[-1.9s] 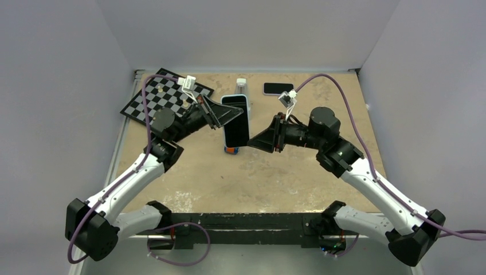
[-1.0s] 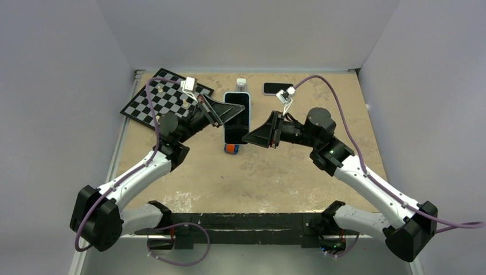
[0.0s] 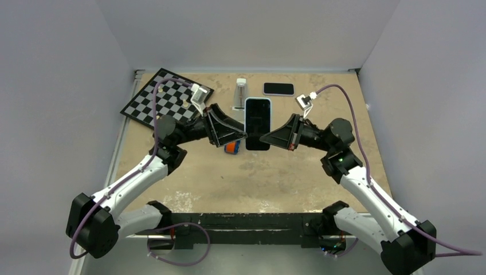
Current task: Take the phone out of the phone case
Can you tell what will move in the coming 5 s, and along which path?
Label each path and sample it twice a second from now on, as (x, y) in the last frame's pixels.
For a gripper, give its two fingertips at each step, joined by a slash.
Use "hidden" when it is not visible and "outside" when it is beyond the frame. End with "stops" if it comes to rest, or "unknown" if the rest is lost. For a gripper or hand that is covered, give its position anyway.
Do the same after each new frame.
black smartphone: (258, 124) (259, 126) (260, 126) (262, 124) (263, 122) (264, 129) (281, 126) (293, 128) (290, 129) (307, 132) (328, 120)
light blue phone case: (258, 124) (259, 126) (260, 126) (262, 124) (263, 121) (241, 113) (258, 134) (267, 136) (265, 142) stops
robot's left gripper: (248, 128)/(247, 134) (245, 144)/(244, 153) (250, 149)/(249, 152) (251, 143)/(251, 145) (255, 135)/(256, 136) (232, 123)/(234, 123) (250, 143)/(252, 143) (261, 144)/(263, 144) (240, 148)/(255, 148) (232, 133)/(246, 135) (221, 140)/(235, 145)
robot's right gripper: (261, 138)/(261, 138) (264, 143)/(264, 143) (264, 142)/(264, 142) (264, 139)/(264, 139) (264, 138)/(264, 138) (265, 143)/(265, 143) (281, 139)/(282, 139) (292, 141)/(293, 141) (290, 141)/(290, 141) (304, 142)/(304, 143) (323, 125)/(324, 125)

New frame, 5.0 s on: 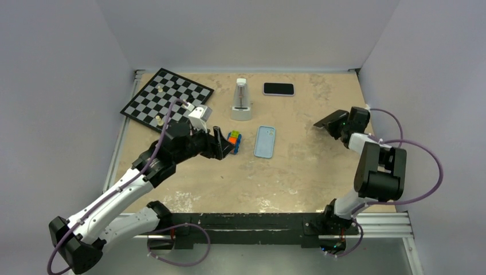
phone in pale lilac case: (279, 89) (279, 89) (279, 89) (279, 89) (279, 90) (274, 93) (272, 95) (273, 95) (273, 95) (279, 111) (280, 115)
robot's left gripper: (220, 140)/(234, 145) (219, 139)/(233, 145) (220, 141)/(235, 148) (224, 134)/(239, 145) (224, 133)/(239, 145) (222, 131)/(236, 144) (223, 133)/(238, 145) (225, 134)/(239, 147) (227, 134)/(240, 146) (229, 135)/(242, 146) (230, 137)/(243, 149)
robot's right gripper: (324, 123)/(324, 124) (323, 119)/(332, 134) (300, 97)/(314, 105) (285, 67)/(291, 74) (281, 72)/(286, 80) (275, 85)/(283, 92) (273, 83)/(289, 84) (264, 97)/(281, 94) (267, 101)/(279, 99) (274, 120)/(290, 118) (270, 109)/(286, 107)

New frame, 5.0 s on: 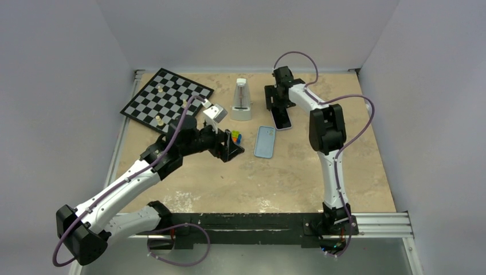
phone in pale lilac case: (280, 115) (280, 116) (290, 123) (294, 114) (291, 118) (280, 134) (279, 135) (265, 123) (271, 122) (271, 133) (269, 132)
robot's left gripper: (231, 138)/(244, 149) (235, 147)/(246, 154) (237, 152)/(248, 156) (251, 145)/(260, 148) (261, 131)/(272, 139) (275, 133)/(281, 139) (281, 137)/(282, 138) (266, 126)/(267, 126) (274, 124)/(274, 124) (274, 133)/(275, 134) (272, 129)/(273, 130)
robot's right gripper: (270, 109)/(286, 107) (272, 112)/(286, 110) (281, 115)/(296, 112) (290, 108)/(306, 108) (288, 110)/(304, 111) (278, 127)/(292, 128) (288, 131)/(291, 131) (283, 139)/(300, 136) (271, 154)/(276, 148) (271, 149)/(271, 149) (271, 156)/(272, 152)

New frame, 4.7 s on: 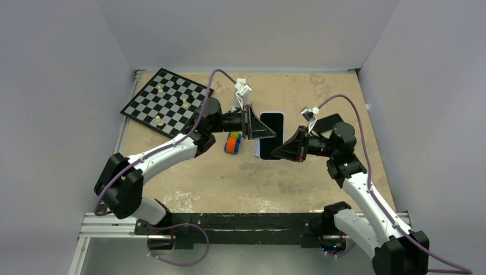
phone in pale lilac case: (272, 135) (266, 128) (266, 129) (264, 130) (259, 130) (253, 128) (251, 122) (254, 117) (257, 109) (258, 104) (257, 101)
robot's left gripper: (275, 132)/(276, 133) (270, 125)/(270, 125) (270, 128)/(270, 128) (269, 127)/(269, 128) (265, 128)/(264, 129) (260, 129)/(259, 129) (259, 115)/(258, 116) (259, 108)/(259, 108) (260, 100)/(260, 101) (261, 96)/(261, 96) (262, 93)/(262, 93)
robot's right gripper: (272, 153)/(272, 152) (271, 159)/(271, 155) (271, 158)/(271, 153) (269, 157)/(269, 155) (260, 159)/(260, 157) (255, 156)/(255, 153) (256, 143)/(257, 141) (259, 159)/(267, 148) (261, 144)/(266, 133) (256, 132)/(262, 121) (253, 126)/(254, 125)

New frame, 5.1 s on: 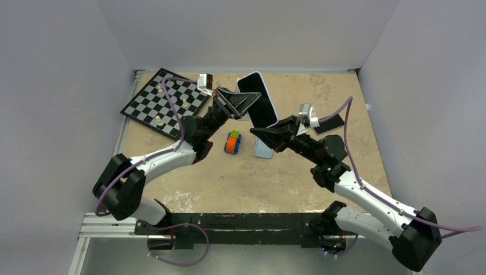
phone in pale lilac case: (257, 100) (254, 97) (252, 112) (253, 124) (252, 128) (253, 127) (251, 135) (248, 131) (245, 123) (246, 123) (244, 118)
robot's left gripper: (262, 93)/(261, 93) (259, 91)/(258, 89) (258, 106)/(258, 106) (260, 118)/(261, 119) (259, 123)/(259, 125) (259, 124)/(259, 125) (257, 119)/(256, 120) (255, 131)/(255, 132) (252, 116)/(253, 117) (253, 117)/(253, 118) (253, 113)/(253, 114)
robot's right gripper: (252, 126)/(253, 124) (252, 119)/(254, 116) (256, 134)/(262, 125) (258, 161)/(264, 146) (257, 159)/(257, 149) (255, 156)/(255, 155) (249, 140)/(249, 139) (253, 135)/(257, 126) (252, 153)/(254, 139) (249, 148)/(249, 143) (246, 146)/(246, 141)

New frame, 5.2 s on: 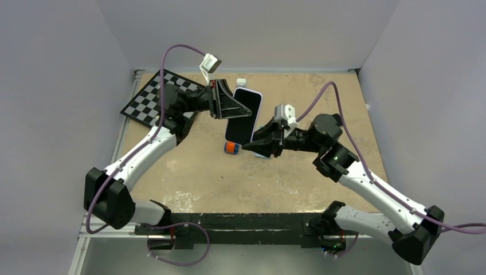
phone in pale lilac case: (244, 116) (240, 117) (240, 119) (242, 119) (243, 115) (243, 111) (242, 110) (241, 107) (241, 103) (247, 104) (254, 108)
robot's left gripper: (253, 111)/(252, 112) (249, 112)/(248, 113) (252, 116)/(250, 116) (253, 113)/(252, 113) (253, 105)/(253, 106) (252, 102)/(252, 103) (252, 101)/(252, 102) (251, 99)/(251, 99) (250, 95)/(250, 95) (258, 96)/(258, 97) (262, 111)/(264, 114)
robot's right gripper: (242, 145)/(243, 139) (239, 143)/(240, 137) (237, 144)/(238, 138) (238, 145)/(243, 133) (255, 146)/(264, 136) (253, 140)/(254, 137) (251, 139)/(252, 136) (248, 135)/(250, 132) (245, 129)/(247, 126) (247, 125)/(248, 123) (253, 128)/(253, 127)

